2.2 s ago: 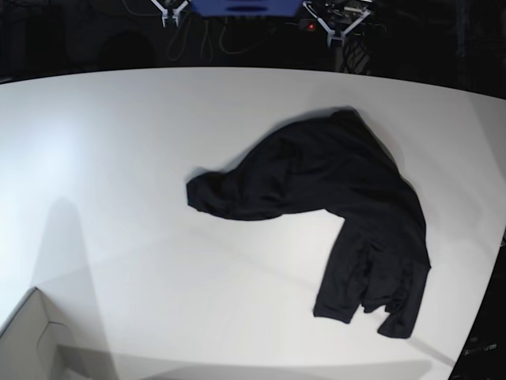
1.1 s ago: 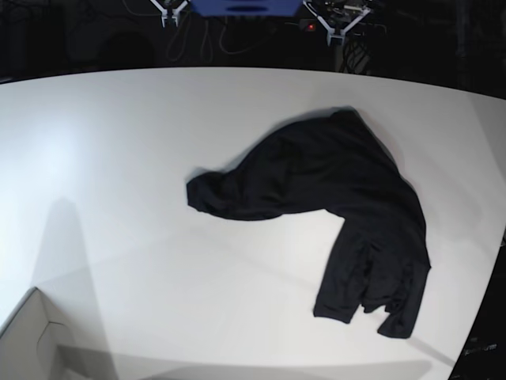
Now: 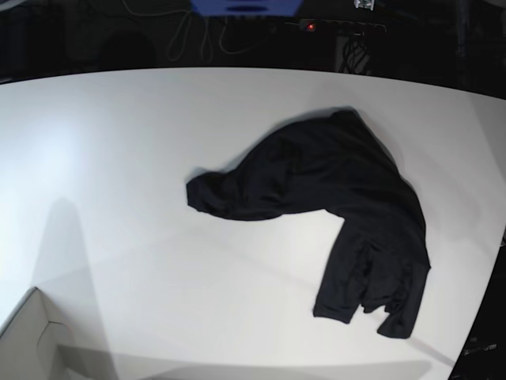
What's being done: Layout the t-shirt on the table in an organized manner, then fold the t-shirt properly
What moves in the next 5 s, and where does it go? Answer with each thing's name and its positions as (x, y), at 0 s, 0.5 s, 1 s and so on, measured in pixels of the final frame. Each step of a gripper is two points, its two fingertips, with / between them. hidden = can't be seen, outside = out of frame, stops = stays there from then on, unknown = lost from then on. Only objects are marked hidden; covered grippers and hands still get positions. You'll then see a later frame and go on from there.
black long-sleeved t-shirt: (342, 204) (342, 204) (342, 204) (342, 204) (342, 204) (342, 204) (342, 204) (342, 204) (342, 204) (341, 202) (333, 198)
robot's left gripper: outside (361, 20)/(361, 20) (386, 65)/(385, 65) (398, 95)/(371, 95) (389, 122)/(360, 124) (388, 128)/(359, 130) (388, 115)/(358, 117) (388, 109)/(358, 110) (388, 110)/(358, 112) (390, 120)/(359, 121) (420, 120)/(391, 126)
robot's right gripper: outside (111, 28)/(110, 29) (112, 87)/(111, 87) (171, 104)/(149, 109) (170, 128)/(148, 132) (217, 179)/(194, 186) (238, 196)/(213, 206) (246, 202)/(222, 213) (233, 204)/(231, 205) (214, 154)/(212, 155) (193, 130)/(191, 131)

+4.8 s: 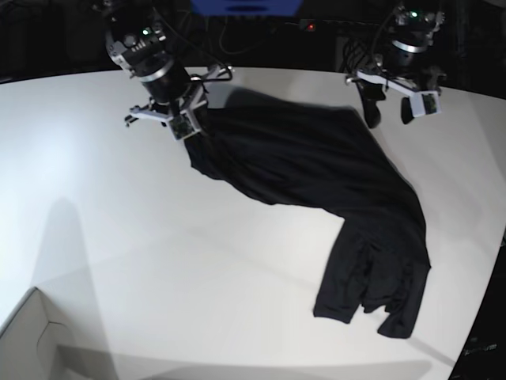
black long-sleeved t-shirt: (338, 199) (324, 195) (321, 192) (318, 190) (315, 188) (314, 188) (314, 189) (313, 194) (312, 202) (298, 207) (283, 212)
robot's left gripper: (398, 121)/(368, 124) (424, 122)/(395, 127) (460, 184)/(433, 195) (475, 226)/(451, 241) (447, 241)/(428, 258) (419, 252)/(397, 265) (418, 240)/(399, 251) (422, 283)/(420, 283) (391, 377)/(389, 378) outside outside
robot's right gripper: (206, 132)/(203, 133) (178, 141)/(175, 142) (179, 121)/(177, 121) (161, 125)/(159, 126) (162, 122)/(160, 123) (162, 122)/(160, 123) (167, 121)/(164, 121) (166, 122)/(163, 123) (164, 121)/(162, 122) (145, 126)/(143, 126) (159, 117)/(157, 118)

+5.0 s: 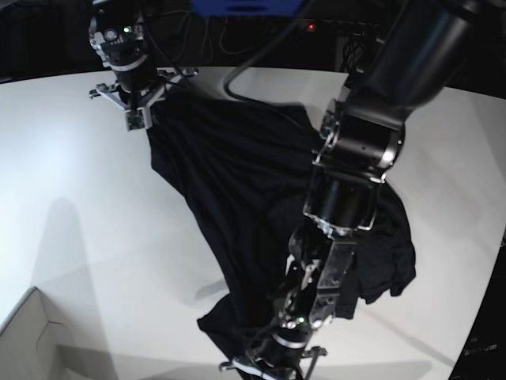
black long-sleeved t-shirt: (283, 212) (284, 209) (283, 207) (282, 207) (282, 207) (274, 207) (244, 214) (226, 218) (221, 218) stops
robot's left gripper: outside outside (320, 335)/(293, 338) (454, 219)/(432, 228) (497, 162)/(478, 175) (497, 157)/(479, 171) (498, 170)/(480, 184) (455, 246)/(434, 258) (387, 268)/(366, 278) (373, 264)/(357, 273) (367, 266)/(367, 266)
robot's right gripper: (159, 117)/(157, 118) (165, 111)/(148, 113) (160, 139)/(141, 141) (171, 180)/(143, 187) (191, 186)/(165, 194) (184, 199)/(178, 201) (98, 225)/(96, 225) (92, 198)/(77, 195) (100, 162)/(80, 159) (102, 146)/(81, 143) (101, 155)/(81, 152)

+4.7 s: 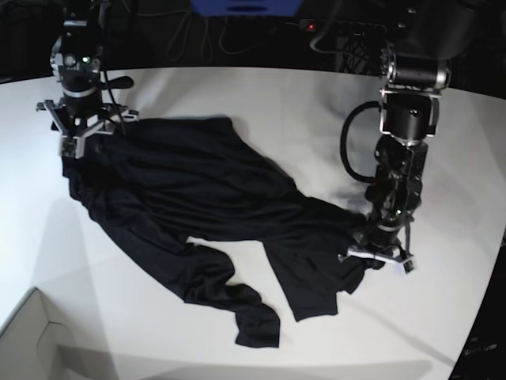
black long-sleeved t-shirt: (221, 218) (221, 218) (221, 218) (221, 218) (221, 218) (221, 218) (221, 218) (221, 218) (225, 218) (232, 216) (246, 211)
robot's left gripper: (366, 266)/(365, 266) (372, 281)/(372, 281) (380, 261)/(361, 270) (379, 260)/(359, 270) (372, 262)/(366, 265) (373, 258)/(372, 258) (407, 254)/(387, 271) (394, 251)/(371, 267) (380, 258)/(380, 258) (392, 267)/(391, 267) (459, 237)/(458, 237)

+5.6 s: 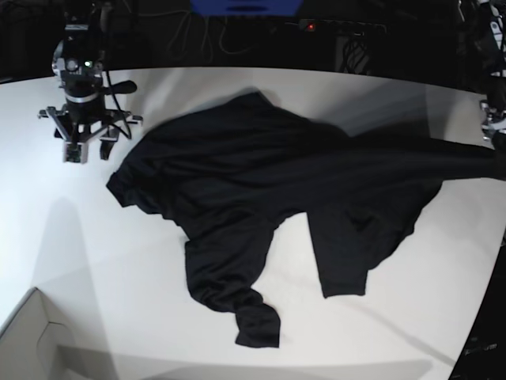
black long-sleeved t-shirt: (286, 192) (293, 190) (293, 198) (283, 211) (275, 208) (273, 205) (275, 206) (275, 207) (275, 207) (280, 202) (285, 198)
robot's left gripper: outside outside (457, 329)/(457, 330) outside outside outside (406, 237)/(388, 246) (383, 200)/(361, 205) (380, 195)/(378, 196) (399, 166)/(399, 166) (463, 127)/(462, 128)
robot's right gripper: (107, 156)/(86, 153) (135, 154)/(114, 154) (130, 138)/(109, 138) (130, 131)/(110, 131) (135, 130)/(114, 130) (138, 131)/(114, 131) (137, 143)/(112, 143) (137, 143)/(112, 143) (132, 143)/(107, 144) stops

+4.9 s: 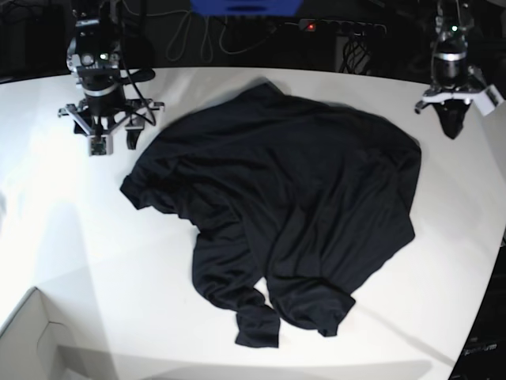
black long-sleeved t-shirt: (285, 198) (285, 198) (285, 198) (285, 198) (288, 196) (297, 191) (301, 189) stops
robot's left gripper: (451, 138)/(451, 138) (468, 130)/(467, 130) (447, 159)/(436, 174) (426, 169)/(413, 182) (420, 160)/(419, 160) (482, 142)/(481, 143) (486, 135)/(485, 136) (489, 149)/(478, 164) (466, 206)/(453, 222) (438, 221)/(422, 235) (430, 227)/(429, 228)
robot's right gripper: (133, 146)/(108, 146) (133, 145)/(108, 145) (128, 129)/(103, 131) (126, 128)/(101, 129) (127, 129)/(102, 130) (129, 129)/(104, 130) (144, 125)/(119, 129) (147, 130)/(122, 133) (148, 131)/(121, 134) (147, 131)/(120, 134) (152, 142)/(125, 147)

